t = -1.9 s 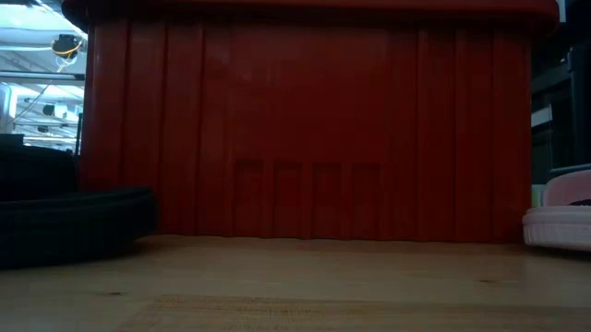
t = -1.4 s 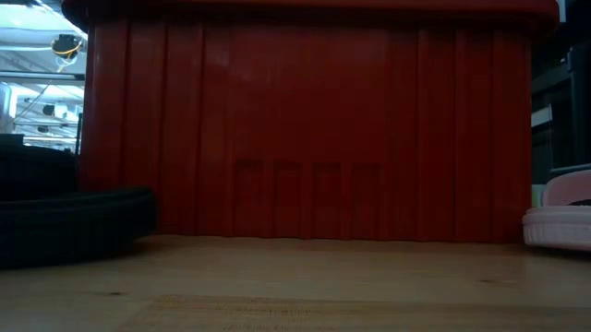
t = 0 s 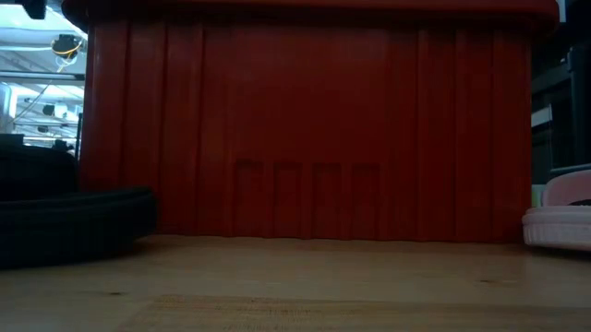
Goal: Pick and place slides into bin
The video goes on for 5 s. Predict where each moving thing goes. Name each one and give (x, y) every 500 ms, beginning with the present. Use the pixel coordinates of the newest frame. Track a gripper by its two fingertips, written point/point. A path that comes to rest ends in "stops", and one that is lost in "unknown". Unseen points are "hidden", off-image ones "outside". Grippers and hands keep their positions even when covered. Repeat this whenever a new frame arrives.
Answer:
black slide sandal: (30, 177) (30, 177) (30, 177) (30, 177) (30, 177) (30, 177) (28, 175) (21, 144) (10, 116) hidden hidden
left gripper: outside outside outside outside (18, 130)/(7, 149) (21, 151)/(8, 162) (17, 165)/(7, 169) outside outside outside outside

